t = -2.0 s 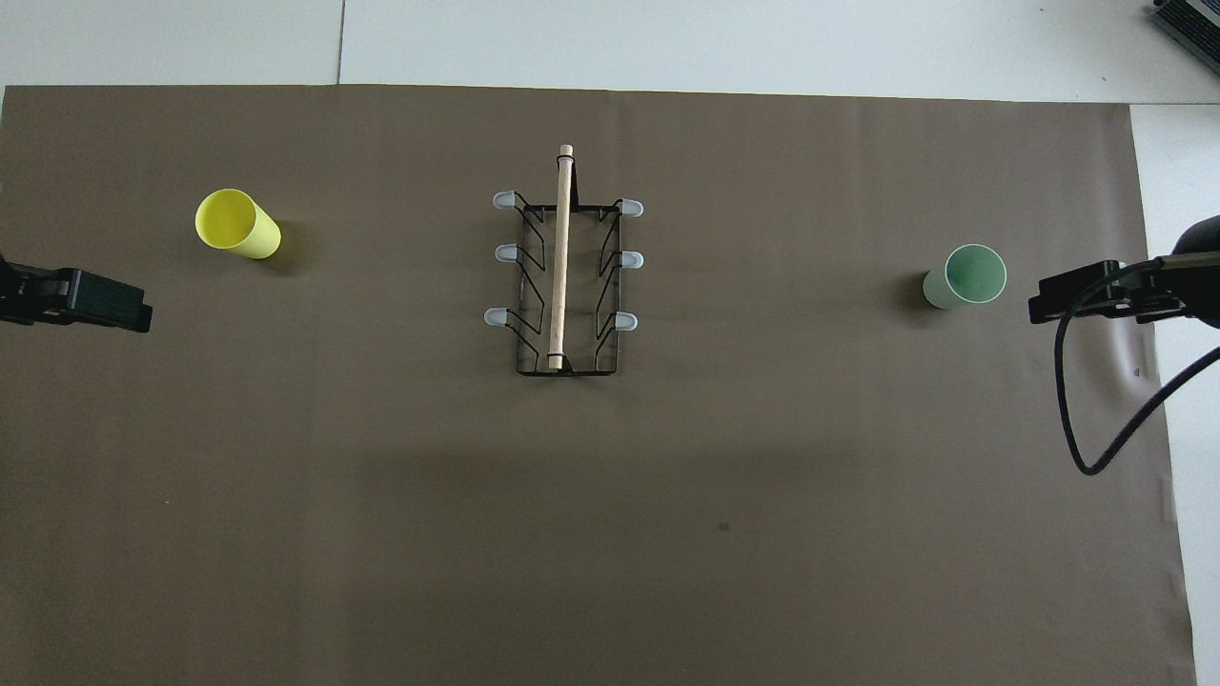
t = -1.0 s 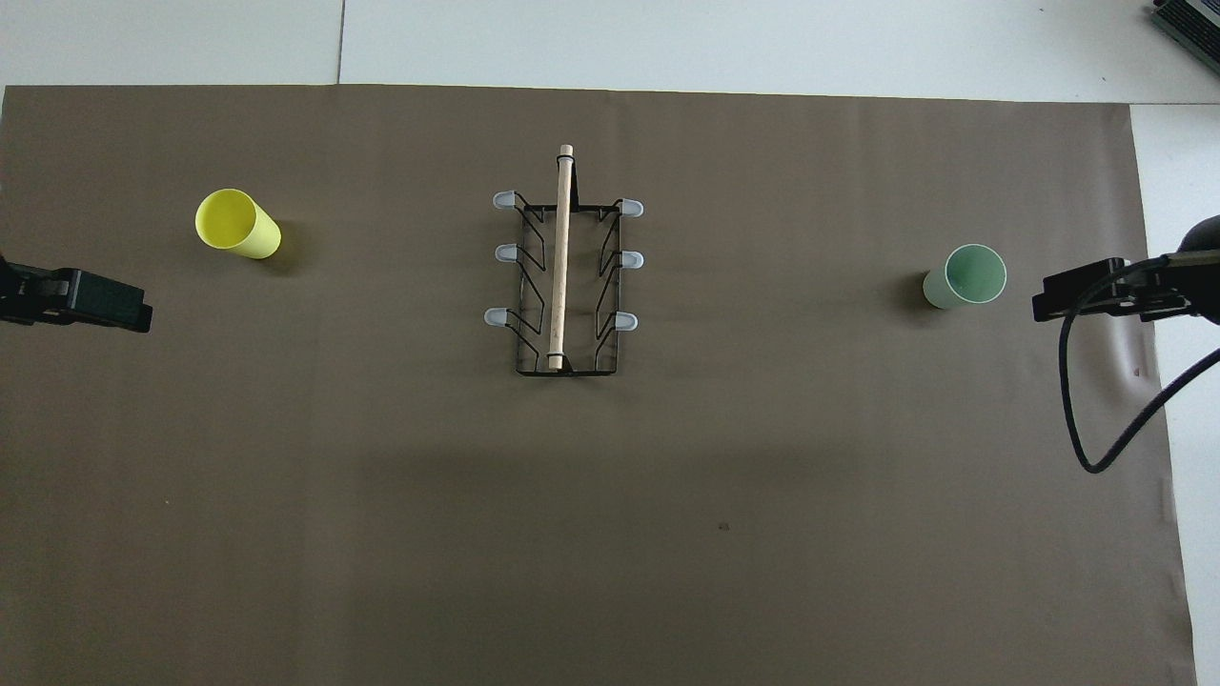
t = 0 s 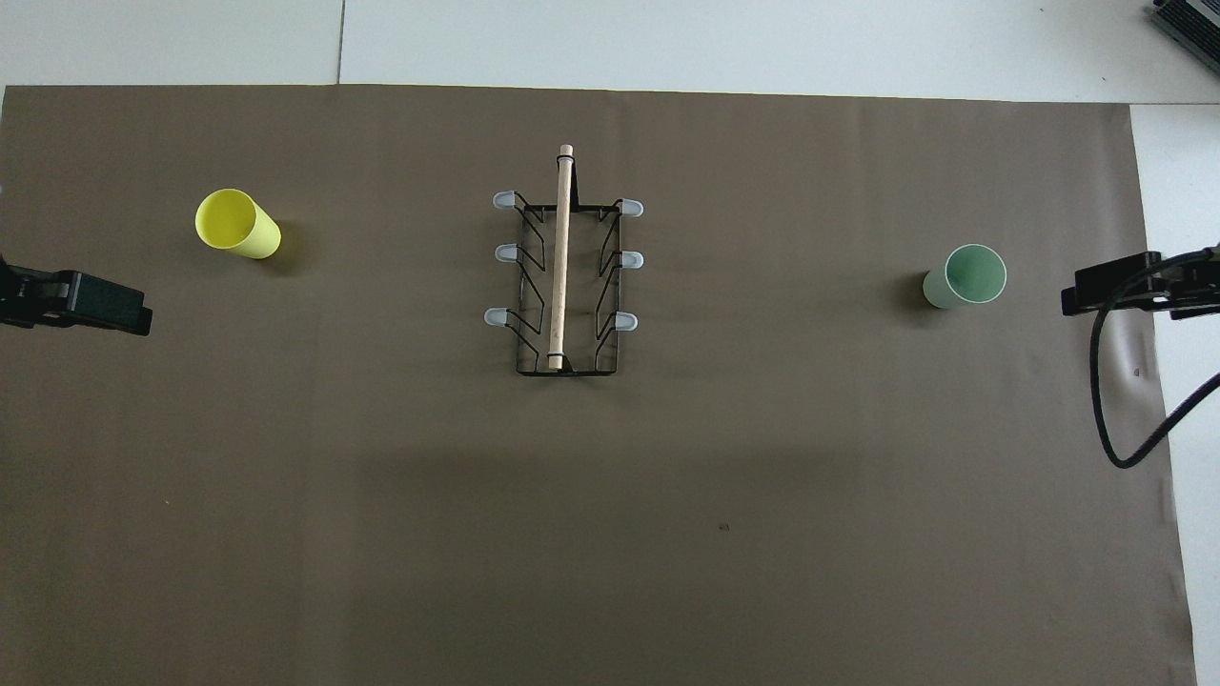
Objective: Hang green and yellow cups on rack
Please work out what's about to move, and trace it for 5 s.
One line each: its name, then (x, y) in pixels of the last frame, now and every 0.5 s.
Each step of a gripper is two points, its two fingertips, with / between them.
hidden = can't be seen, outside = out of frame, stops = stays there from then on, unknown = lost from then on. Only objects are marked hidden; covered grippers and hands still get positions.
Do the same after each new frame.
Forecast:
robot's left gripper: (138, 322)/(28, 316) (148, 329)/(39, 323) (166, 305)/(67, 304) (156, 219)/(74, 238) (113, 170)/(85, 236) (86, 228)/(118, 294) (161, 264)/(199, 322) (169, 259)/(216, 307) (187, 247)/(239, 290) (171, 231)/(228, 269) (198, 230)/(255, 264)
robot's right gripper: (1178, 307)/(1076, 303) outside/(1125, 331) (1168, 273)/(1083, 337) (1068, 234)/(1015, 307) (989, 233)/(967, 307) (915, 235)/(914, 305) (894, 245)/(902, 311) (896, 259)/(915, 322) (912, 258)/(936, 320) (925, 260)/(950, 321) (938, 254)/(964, 314)

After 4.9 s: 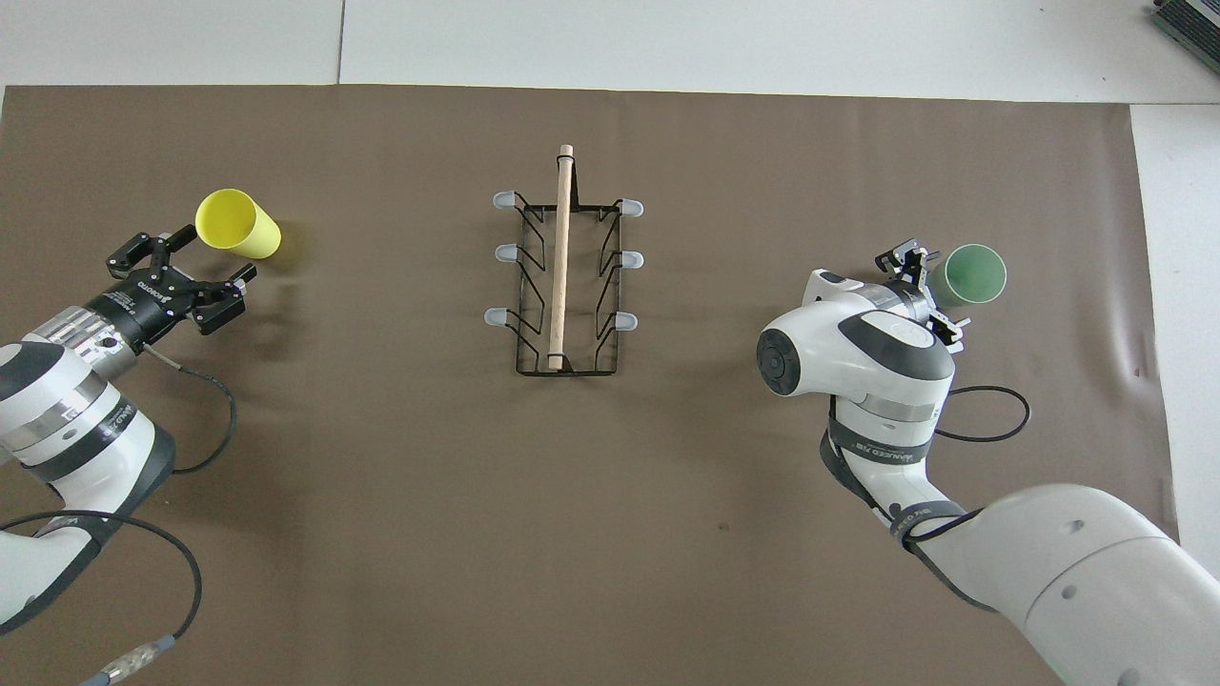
yellow cup: (238, 223) (238, 223) (237, 219) (240, 221) (242, 221) (236, 203) (246, 213) (213, 205) (172, 199) (138, 211) (136, 224)
pale green cup: (965, 276) (970, 278) (985, 280) (991, 274) (995, 276) hidden (799, 282) (769, 261) (779, 232) (762, 224) (674, 248)
robot's left gripper: (190, 230)/(247, 265) (197, 220)/(254, 253) (199, 211)/(256, 243) (223, 208)/(279, 241) (230, 213)/(281, 243) (228, 190)/(268, 220) (241, 187)/(259, 235) (218, 168)/(211, 217) (175, 159)/(142, 200) (140, 170)/(91, 205) (140, 184)/(77, 209)
robot's right gripper: (936, 255)/(962, 315) (953, 252)/(980, 311) (971, 254)/(992, 295) (974, 248)/(996, 289) (977, 248)/(990, 294) (906, 269)/(899, 319) (827, 269)/(806, 317) (770, 249)/(737, 293) (778, 216)/(750, 260) (756, 194)/(728, 237) (663, 223)/(627, 262)

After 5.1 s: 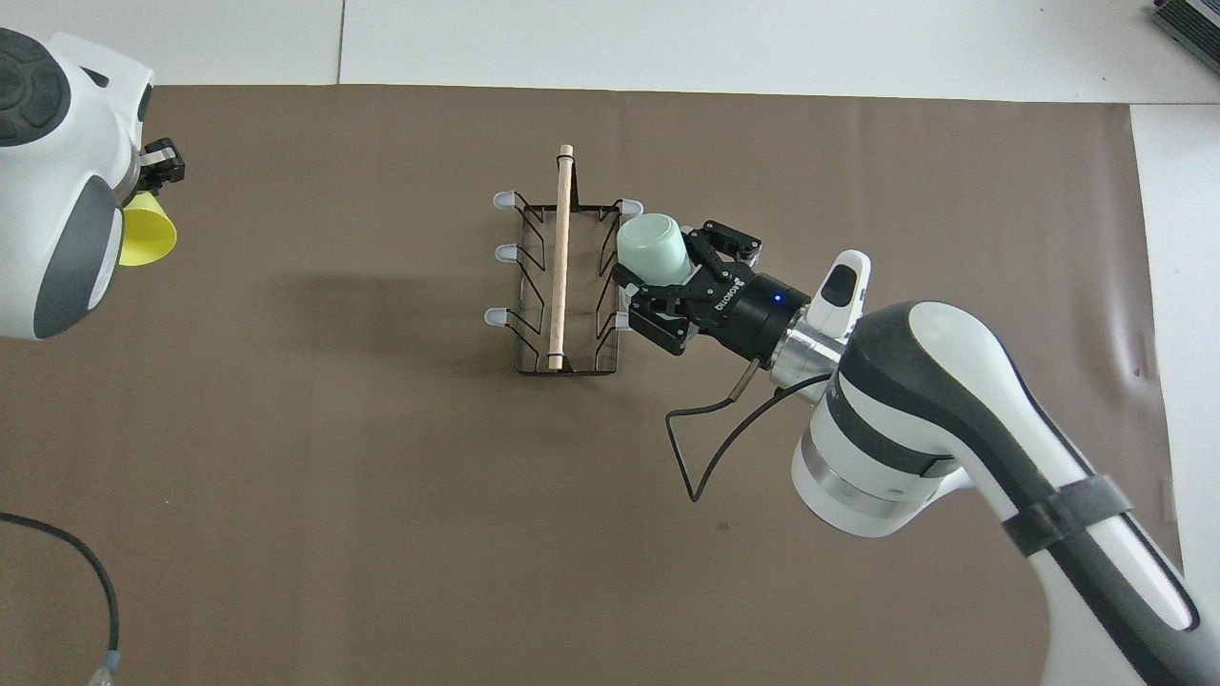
yellow cup: (137, 227) hidden hidden hidden hidden hidden (320, 246) (361, 271) (405, 285) (438, 296) (427, 285)
pale green cup: (652, 255) (629, 284) (622, 291) (614, 307) (622, 319) stops
robot's left gripper: (143, 187)/(77, 210) (132, 192)/(55, 203) (133, 188)/(55, 200) (172, 198)/(107, 228) (216, 215)/(162, 258) (280, 210)/(238, 263) (338, 232)/(300, 283) (369, 245)/(331, 294) (417, 261)/(380, 306) (454, 274)/(415, 317) (429, 261)/(392, 305)
robot's right gripper: (650, 232)/(614, 270) (626, 264)/(590, 298) (623, 269)/(587, 303) (614, 280)/(580, 313) (645, 296)/(596, 338) (659, 305)/(608, 348) (675, 323)/(622, 365) (717, 284)/(672, 336) (779, 226)/(744, 287) (808, 204)/(783, 270) (895, 197)/(889, 270)

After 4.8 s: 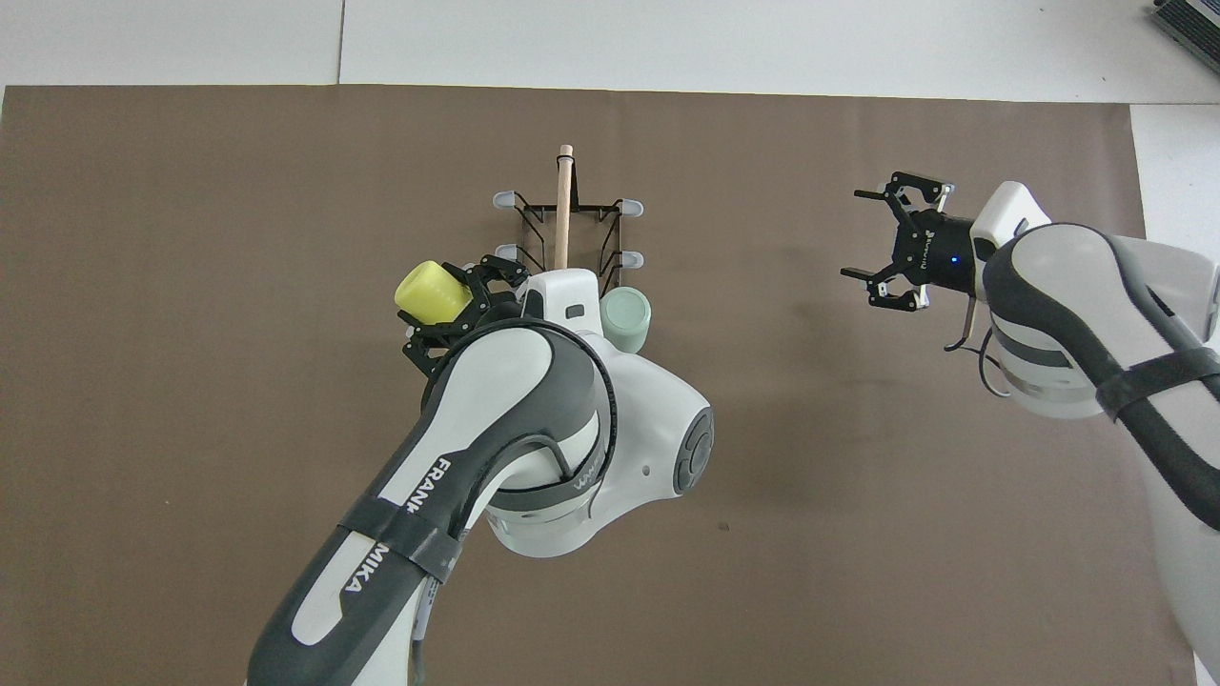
yellow cup: (435, 293) (413, 269) (437, 272) (475, 294) (498, 317) (505, 326) stops
robot's left gripper: (445, 271)/(407, 314) (423, 243)/(388, 289) (444, 245)/(410, 290) (482, 265)/(446, 308) (503, 274)/(458, 328) (504, 253)/(454, 319) (447, 183)/(393, 257) (336, 133)/(274, 200) (227, 132)/(151, 185) (157, 159)/(68, 196) (155, 257)/(53, 272)
robot's right gripper: (859, 197)/(846, 268) (949, 203)/(948, 279) (1023, 221)/(1020, 302) (1031, 265)/(1009, 339) (1017, 304)/(962, 353) (1030, 349)/(953, 381) (1055, 338)/(976, 365) (1088, 322)/(992, 315) (1079, 313)/(983, 303) (1083, 295)/(982, 288) (1088, 294)/(988, 285)

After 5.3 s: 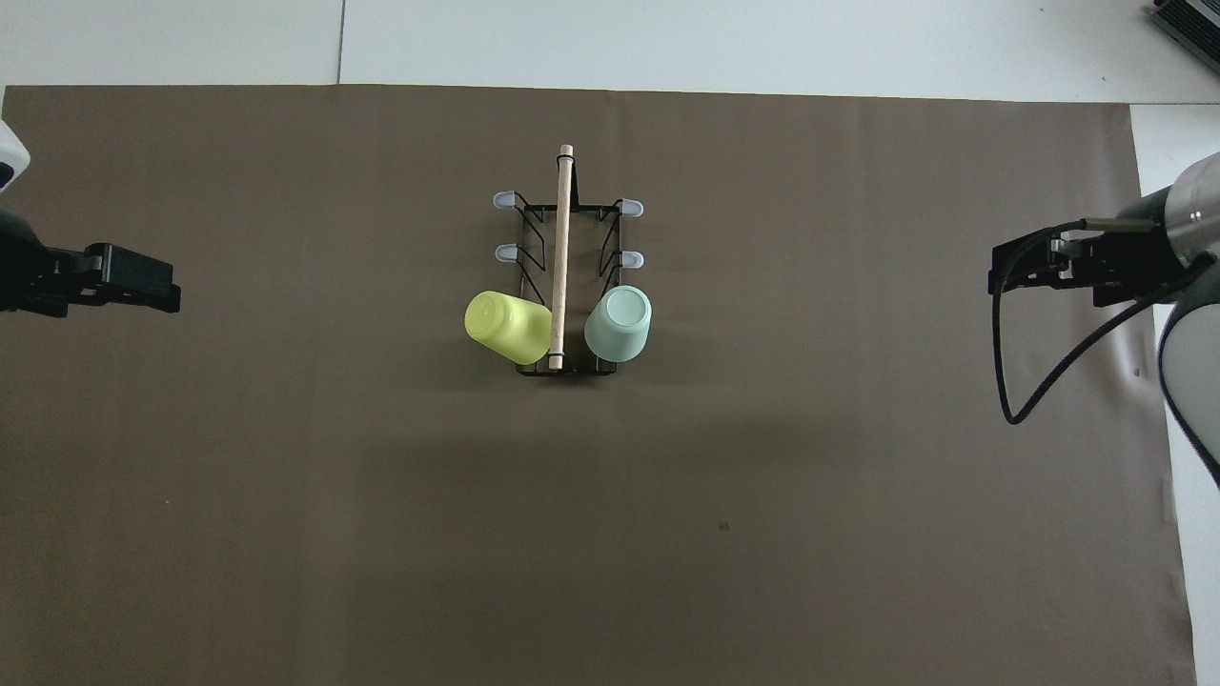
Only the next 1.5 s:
robot's left gripper: (168, 299)/(60, 305) (127, 327)/(14, 333) (138, 345)/(26, 351) (134, 345)/(21, 351)

